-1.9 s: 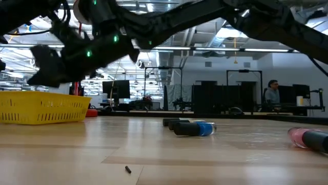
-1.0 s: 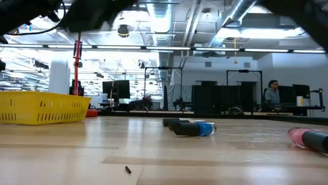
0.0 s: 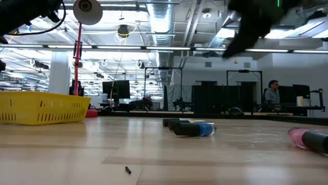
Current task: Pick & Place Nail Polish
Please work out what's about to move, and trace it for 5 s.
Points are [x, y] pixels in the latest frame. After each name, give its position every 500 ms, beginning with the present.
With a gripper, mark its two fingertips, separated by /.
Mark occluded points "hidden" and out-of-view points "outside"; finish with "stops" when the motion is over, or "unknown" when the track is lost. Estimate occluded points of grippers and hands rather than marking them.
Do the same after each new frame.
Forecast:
pale nail polish bottle with black cap: [177, 122] [177, 122] [177, 122] [177, 123] [174, 117] [107, 67] [63, 83] hidden hidden hidden hidden
robot's right gripper: [223, 54]/[222, 57] [191, 96]/[190, 97] [169, 128]/[168, 126] [171, 135]/[170, 133] [162, 120]/[162, 119] [95, 68]/[98, 68] [41, 79]/[47, 78] [37, 92]/[47, 91] [84, 35]/[91, 41] [197, 2]/[192, 13] [262, 28]/[239, 48]

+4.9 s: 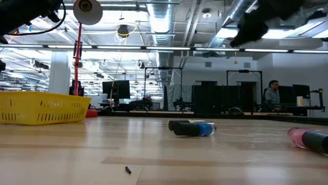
pink nail polish bottle: [311, 140] [311, 140] [313, 141] [295, 138] [208, 84] [101, 20] [52, 48] [35, 75] hidden hidden hidden
robot's right gripper: [244, 25]/[230, 44] [315, 90]/[260, 95] outside/[274, 156] [305, 167]/[290, 162] [165, 77]/[163, 77] [92, 4]/[93, 5] [26, 37]/[29, 38] [28, 71]/[31, 71] [31, 78]/[35, 78] [29, 80]/[39, 80] [90, 20]/[92, 26]

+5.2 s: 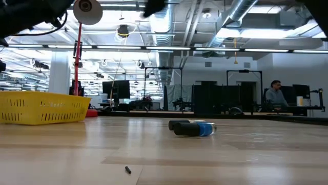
yellow nail polish bottle: [188, 125] [188, 125] [188, 125] [188, 125] [188, 125] [188, 125] [184, 125] [128, 61] [113, 38] [69, 63] [40, 83]
robot's left gripper: outside [80, 2]/[80, 2] [81, 6]/[81, 6] [83, 9]/[82, 8] [84, 13]/[84, 13] stops
robot's right gripper: [142, 13]/[140, 20] outside/[186, 3] [203, 7]/[198, 14] [206, 69]/[201, 74] [190, 111]/[183, 113] [186, 138]/[180, 136] [180, 134]/[177, 133] [120, 63]/[121, 64] [104, 35]/[107, 37] [52, 55]/[57, 57] [31, 83]/[35, 83]

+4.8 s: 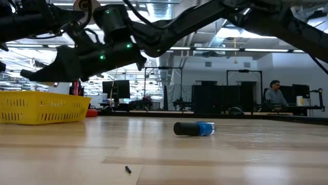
yellow nail polish bottle: [39, 79] [41, 90] hidden hidden hidden hidden hidden hidden hidden hidden hidden
blue nail polish bottle: [195, 129] [195, 129] [195, 129] [195, 129] [195, 129] [193, 129] [190, 128] [147, 94] [100, 80] [55, 74] [53, 75]
robot's right gripper: [30, 76]/[36, 76] [35, 91]/[38, 90] [40, 89]/[44, 88] [140, 47]/[134, 56] [213, 85]/[203, 90] [206, 133]/[192, 131] [197, 150]/[191, 147] [150, 113]/[148, 111] [82, 45]/[84, 45] [42, 71]/[43, 69] [52, 79]/[52, 77]

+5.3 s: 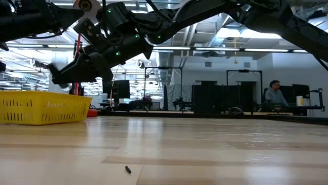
robot's left gripper: [83, 12]/[83, 12] [83, 12]/[83, 12] [83, 12]/[83, 12] [83, 12]/[83, 12] [83, 12]/[83, 11] [87, 21]/[87, 20] [88, 45]/[88, 45] [88, 44]/[87, 44] [88, 45]/[87, 45] [88, 45]/[87, 45] [91, 49]/[90, 49]
robot's right gripper: [54, 81]/[53, 78] [56, 85]/[56, 82] [85, 30]/[82, 33] outside outside [255, 2]/[251, 5] [265, 16]/[260, 19] [263, 17]/[260, 20] [277, 32]/[277, 32] [267, 39]/[267, 39] [254, 52]/[254, 52]

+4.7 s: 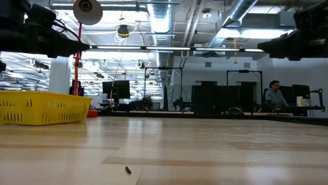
robot's right gripper: [258, 46]/[258, 46] [253, 54]/[253, 54] [251, 57]/[251, 57] stops

